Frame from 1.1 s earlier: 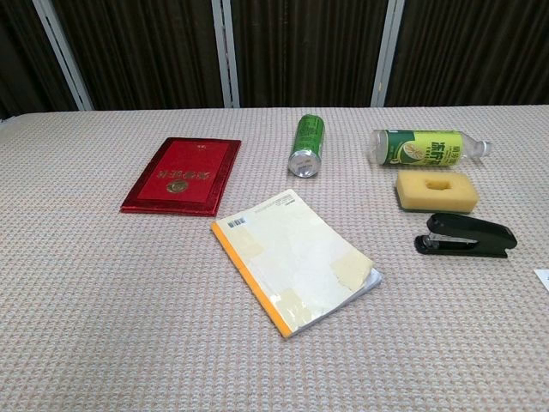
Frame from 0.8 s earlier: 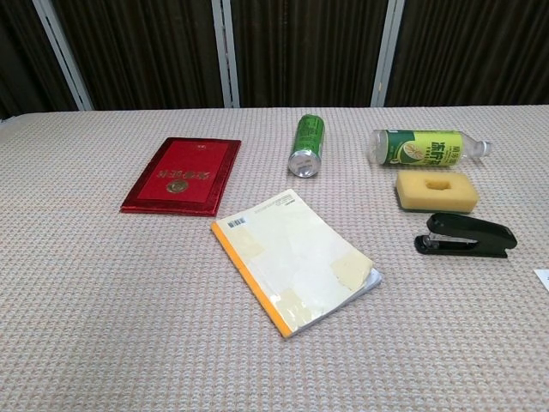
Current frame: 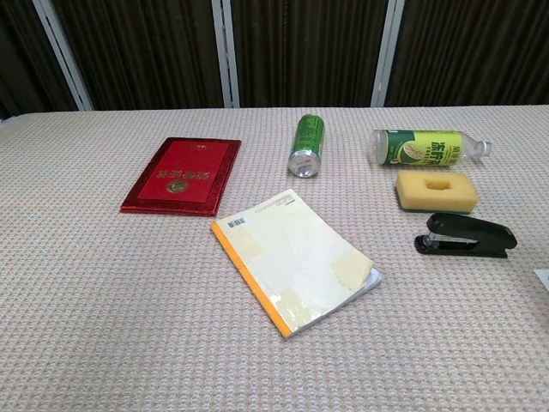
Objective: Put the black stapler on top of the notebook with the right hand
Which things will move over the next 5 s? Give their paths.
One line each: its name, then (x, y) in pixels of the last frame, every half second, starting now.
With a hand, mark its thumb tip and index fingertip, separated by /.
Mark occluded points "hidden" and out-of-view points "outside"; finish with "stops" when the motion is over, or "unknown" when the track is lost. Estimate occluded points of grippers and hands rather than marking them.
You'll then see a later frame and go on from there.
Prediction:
black stapler: (466, 236) (466, 236) (466, 236) (466, 236) (468, 236) (454, 218) (398, 223) (335, 242) (303, 247) (309, 250) (310, 253)
right robot hand: outside (528, 256)/(498, 191) (492, 251)/(469, 198) (479, 256)/(465, 218) (471, 248)/(473, 221) (455, 231)/(459, 202) (401, 236)/(405, 207) (339, 255)/(342, 225) (306, 260)/(310, 231) (313, 256)/(310, 215) (355, 232)/(340, 156)

